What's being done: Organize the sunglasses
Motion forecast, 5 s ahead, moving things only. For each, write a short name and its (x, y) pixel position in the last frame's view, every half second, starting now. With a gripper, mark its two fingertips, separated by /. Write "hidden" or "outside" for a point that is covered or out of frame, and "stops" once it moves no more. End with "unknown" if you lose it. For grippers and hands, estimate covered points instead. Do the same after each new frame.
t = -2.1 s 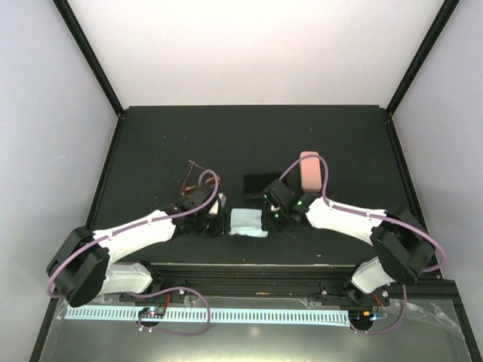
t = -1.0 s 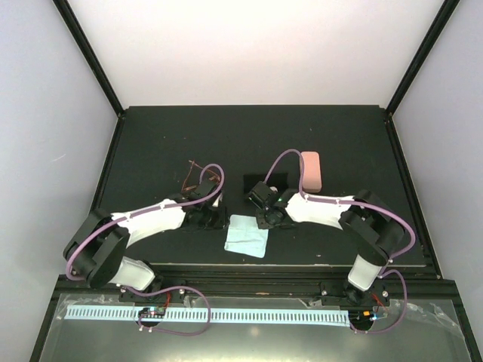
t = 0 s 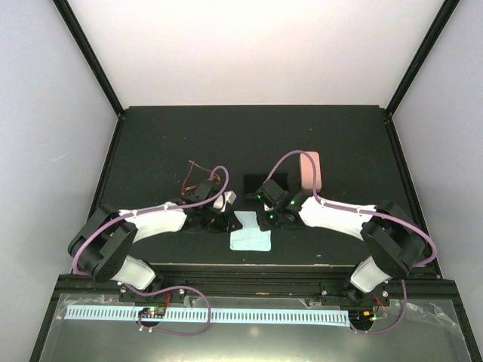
robot's left gripper: (239, 227)/(242, 227) (233, 247)/(235, 247) (223, 230)/(233, 231) (226, 213)/(237, 214) (230, 212)/(237, 212) (235, 211)/(239, 211) (236, 212)/(237, 212) (235, 212)/(235, 213) (233, 224)/(233, 224) (234, 226)/(235, 226) (234, 231)/(234, 231)
robot's right gripper: (260, 223)/(264, 222) (264, 244)/(266, 244) (270, 225)/(280, 223) (266, 212)/(276, 211) (267, 213)/(270, 212) (267, 214)/(267, 214) (266, 214)/(266, 214) (266, 209)/(266, 209) (266, 221)/(266, 221) (268, 223)/(268, 223) (267, 227)/(267, 227)

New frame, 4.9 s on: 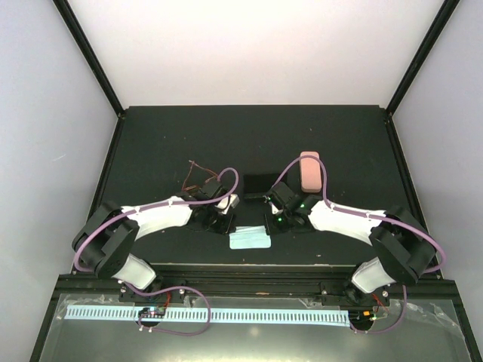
robot's left gripper: (234, 230)/(235, 230) (234, 233)/(235, 233) (234, 236)/(238, 237) (233, 234)/(240, 236) (239, 242)/(241, 242) (233, 243)/(236, 244) (236, 232)/(239, 232) (229, 234)/(231, 234) (222, 236)/(231, 236) (227, 238)/(234, 238) (232, 238)/(234, 238)
robot's right gripper: (267, 226)/(267, 226) (267, 230)/(267, 230) (264, 235)/(267, 235) (260, 238)/(265, 236) (258, 242)/(261, 242) (272, 239)/(276, 239) (254, 233)/(257, 232) (275, 228)/(280, 227) (265, 232)/(276, 230) (266, 237)/(271, 236) (266, 236)/(266, 236)

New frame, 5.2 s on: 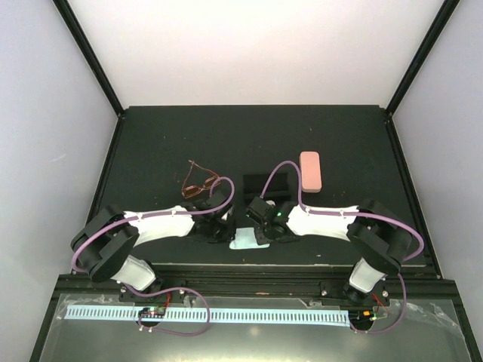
light blue cleaning cloth: (250, 238) (254, 226) (265, 197) (266, 189) stops
robot's left gripper: (233, 238)/(234, 238) (239, 225)/(240, 224) (252, 194)/(253, 193) (252, 188)/(252, 188) (251, 188)/(252, 188) (246, 190)/(252, 190) (257, 181)/(270, 184) (267, 189)/(278, 195) (265, 192)/(276, 200) (262, 192)/(274, 201) (256, 191)/(269, 201)
robot's right gripper: (266, 236)/(266, 236) (270, 221)/(270, 221) (283, 190)/(283, 190) (284, 184)/(284, 184) (283, 186)/(283, 186) (281, 186)/(287, 185) (291, 177)/(299, 178) (298, 194)/(306, 195) stops

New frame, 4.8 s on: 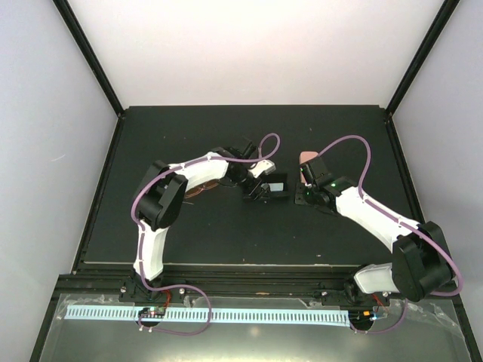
light blue cleaning cloth: (266, 188) (263, 188) (262, 188) (261, 188) (260, 189) (260, 189) (258, 188) (254, 187) stops
black glasses case: (266, 186) (263, 186) (262, 187) (262, 187) (262, 187) (262, 187) (260, 187) (255, 187) stops
pink-brown sunglasses: (201, 182) (201, 182) (201, 182) (201, 182) (201, 182) (201, 182) (201, 182) (201, 182) (200, 181) (199, 178) (203, 160)
robot's left gripper: (258, 189)/(271, 199) (255, 194)/(267, 205) (254, 193)/(266, 204) (249, 195)/(262, 206) (251, 198)/(264, 209) (251, 191)/(265, 203) (224, 182)/(247, 190) (186, 178)/(210, 175) (173, 185)/(190, 177) (183, 188)/(187, 186) (194, 165)/(195, 165)
robot's right gripper: (298, 195)/(306, 196) (298, 195)/(305, 196) (298, 195)/(305, 196) (297, 196)/(305, 197) (297, 197)/(305, 198) (297, 196)/(304, 197) (291, 185)/(298, 185) (282, 198)/(288, 198) (271, 201)/(277, 201) (274, 201)/(280, 202) (276, 182)/(286, 183)

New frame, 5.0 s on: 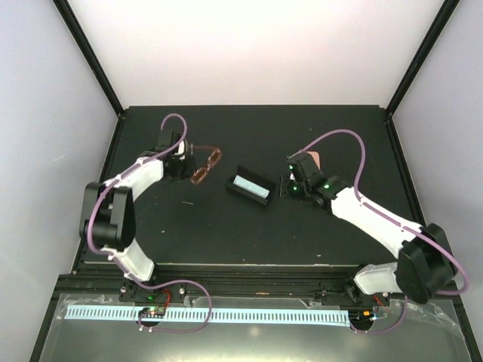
pink-brown sunglasses: (202, 162) (219, 133) (223, 130) (223, 136) (224, 138) (227, 139) (224, 145) (224, 151) (226, 162) (230, 151) (241, 159)
robot's left gripper: (192, 171)/(193, 171) (211, 126)/(212, 126) (215, 131)/(216, 131) (219, 141)/(219, 141) (220, 143)/(221, 143) (205, 136)/(210, 136) (223, 144)/(226, 145) (203, 126)/(211, 132) (216, 115)/(223, 119) (221, 141)/(225, 151) (215, 181)/(219, 180)
robot's right gripper: (277, 185)/(286, 186) (249, 161)/(259, 166) (242, 149)/(248, 145) (226, 143)/(229, 135) (224, 146)/(224, 145) (228, 146)/(228, 145) (224, 149)/(224, 148) (225, 154)/(225, 153) (228, 168)/(228, 167) (231, 154)/(231, 153) (243, 160)/(243, 160)

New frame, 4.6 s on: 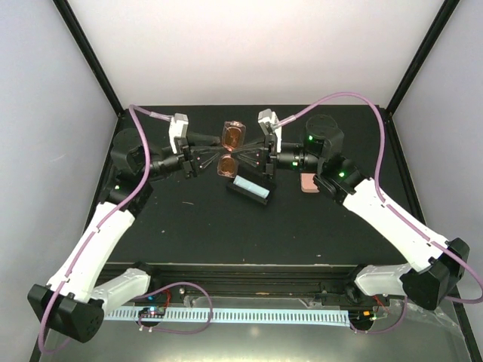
pink-brown sunglasses: (231, 149) (243, 160) (253, 169) (256, 169) (255, 177) (254, 186) stops
robot's left gripper: (218, 139)/(223, 149) (215, 192)/(220, 190) (225, 196)/(228, 195) (234, 186)/(237, 185) (236, 186)/(240, 185) (237, 188)/(241, 187) stops
robot's right gripper: (232, 153)/(232, 153) (244, 162)/(244, 162) (252, 171)/(253, 171) (255, 168)/(256, 167) (253, 180)/(254, 180) (252, 183)/(253, 183) (249, 184)/(251, 184) (254, 185)/(259, 186) (254, 186)/(256, 186) (249, 188)/(252, 189) (253, 186)/(256, 186)

